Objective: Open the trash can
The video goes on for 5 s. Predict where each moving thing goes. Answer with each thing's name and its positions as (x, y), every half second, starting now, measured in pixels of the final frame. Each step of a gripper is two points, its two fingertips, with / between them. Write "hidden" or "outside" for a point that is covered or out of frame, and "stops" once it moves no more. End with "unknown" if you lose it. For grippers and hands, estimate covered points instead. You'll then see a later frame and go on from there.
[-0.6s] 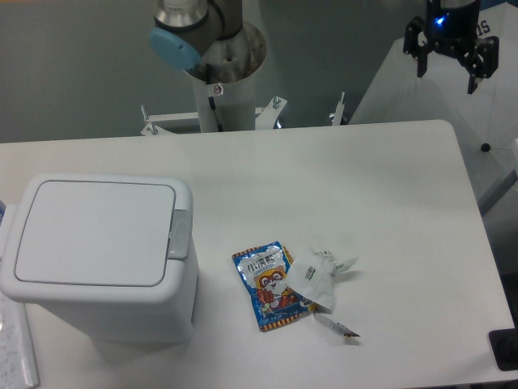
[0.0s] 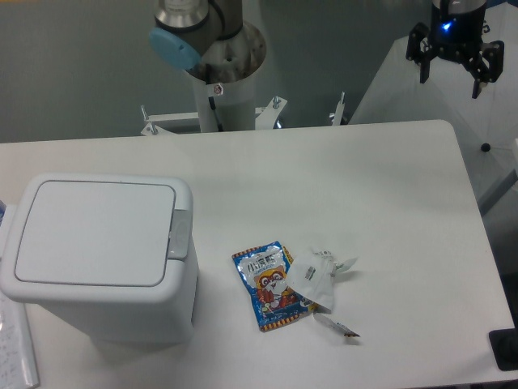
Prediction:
white trash can lid: (96, 233) (96, 233) (96, 233) (96, 233) (96, 233) (96, 233) (96, 233) (96, 233) (92, 231) (61, 219) (30, 207)
gripper: (478, 94)/(429, 80) (461, 119)/(403, 119) (415, 148)/(359, 156) (342, 179)/(281, 184) (289, 209)/(227, 210) (255, 238)/(194, 237) (248, 244)/(187, 243) (245, 245)/(184, 244) (245, 245)/(185, 244) (246, 246)/(185, 245) (247, 237)/(183, 235)

